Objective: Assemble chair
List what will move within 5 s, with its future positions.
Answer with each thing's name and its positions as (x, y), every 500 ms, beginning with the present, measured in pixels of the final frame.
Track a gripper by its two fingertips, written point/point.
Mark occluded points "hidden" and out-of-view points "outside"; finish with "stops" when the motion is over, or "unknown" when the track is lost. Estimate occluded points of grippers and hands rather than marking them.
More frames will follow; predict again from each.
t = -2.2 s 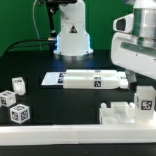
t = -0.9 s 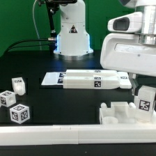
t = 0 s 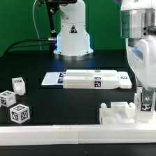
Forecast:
gripper: (143, 95)/(147, 101) (137, 95)/outside (125, 100)/outside (135, 100)/(149, 102) (139, 100)/(147, 104) (146, 100)/(147, 105) (139, 97)/outside (132, 101)/outside (139, 102)/(151, 106) (143, 101)/(145, 107) (145, 99)/(150, 107)

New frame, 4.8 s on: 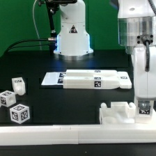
white chair leg: (144, 108) (144, 108) (144, 108) (144, 108) (143, 108) (144, 108) (144, 108) (144, 108) (142, 108) (136, 108) (131, 108)
white chair seat: (125, 115) (125, 115) (125, 115) (125, 115) (125, 115) (125, 115) (125, 115) (125, 115) (124, 115) (118, 113) (114, 113)
gripper: (144, 101)/(145, 107) (139, 97)/outside (129, 101)/outside (137, 103)/(151, 105) (136, 100)/(142, 105) (140, 100)/(139, 105) (136, 97)/(154, 108) (130, 99)/outside (136, 102)/(155, 106) (130, 102)/(138, 107) (134, 101)/(132, 107)

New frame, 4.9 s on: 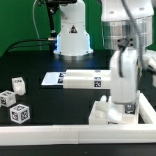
gripper: (133, 101)/(132, 108) (136, 100)/(133, 107) (135, 90)/(131, 103) (131, 88)/(127, 100) (103, 82)/(109, 93) (96, 84)/(114, 91) (55, 82)/(79, 86) (39, 84)/(66, 84) (22, 82)/(49, 80) (10, 82)/(35, 79) (10, 81)/(34, 78)

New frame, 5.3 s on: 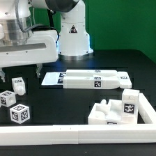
white chair leg: (19, 86) (19, 86) (19, 86) (19, 86) (18, 86) (34, 79) (37, 78) (39, 77) (43, 80) (46, 82) (45, 83)
gripper: (8, 80)/(33, 78) (7, 80)/(32, 78) (3, 85)/(27, 83) (7, 86)/(29, 84) (13, 86)/(22, 85) (29, 79)/(37, 77) (21, 78)/(29, 75) (34, 79)/(38, 75) (47, 83)/(45, 78) (44, 83)/(39, 79) (51, 85)/(43, 82)

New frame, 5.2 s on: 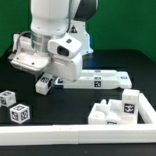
white chair leg: (45, 84) (46, 86) stops
gripper: (49, 85)/(40, 82) (49, 84)/(32, 76) (47, 83)/(39, 72) (38, 82)/(47, 72) (36, 81)/(52, 73) (31, 78)/(54, 76) (36, 78)/(57, 83) (35, 78)/(55, 83) (34, 78)/(54, 81) (31, 77)/(50, 80) (34, 83)/(52, 87)

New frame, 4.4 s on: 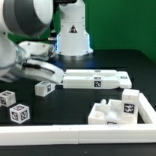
white chair leg: (46, 88) (46, 88) (47, 88) (51, 77) (55, 63) (66, 64) (69, 69) (87, 79) (99, 91) (100, 96) (98, 97)
gripper: (31, 74)/(50, 77) (32, 81)/(51, 85) (41, 85)/(54, 89) (48, 79)/(56, 81) (51, 62)/(61, 62) (64, 63)/(76, 62) (62, 67)/(75, 66) (86, 78)/(100, 78) (95, 88)/(109, 88) (94, 93)/(107, 93) (93, 92)/(106, 92)

